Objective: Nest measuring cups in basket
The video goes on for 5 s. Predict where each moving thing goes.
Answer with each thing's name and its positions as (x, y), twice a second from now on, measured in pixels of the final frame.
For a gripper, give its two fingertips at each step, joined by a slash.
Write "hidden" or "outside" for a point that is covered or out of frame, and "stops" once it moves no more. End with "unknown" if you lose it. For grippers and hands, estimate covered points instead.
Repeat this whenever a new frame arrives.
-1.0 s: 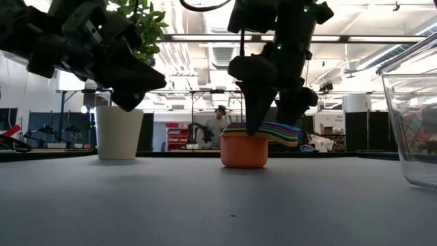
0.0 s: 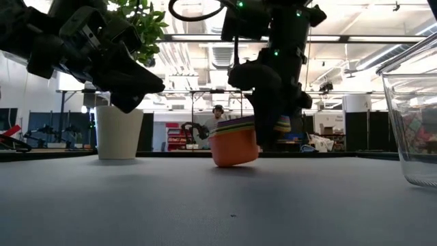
stack of colorful measuring cups: (241, 141) (242, 103) (288, 41) (391, 14) hidden hidden hidden hidden hidden hidden hidden
robot's left gripper: (165, 88)/(164, 85) (164, 91)/(162, 88) (164, 91)/(162, 89) (163, 93)/(162, 90) (164, 90)/(163, 87) (168, 82)/(167, 78) (168, 83)/(167, 80) outside outside (116, 11)/(114, 8) (112, 43)/(111, 41)
robot's right gripper: (272, 141)/(278, 141) (277, 104)/(281, 105) (333, 42)/(334, 49) outside outside outside outside outside outside (343, 13)/(343, 13) (354, 41)/(354, 41)

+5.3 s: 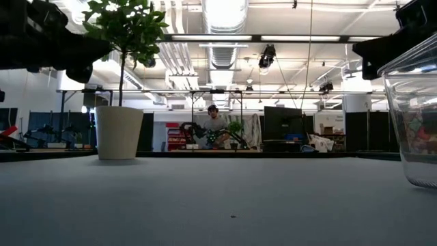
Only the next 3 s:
robot's right gripper: (356, 57)/(356, 57) (354, 66)/(354, 66) stops

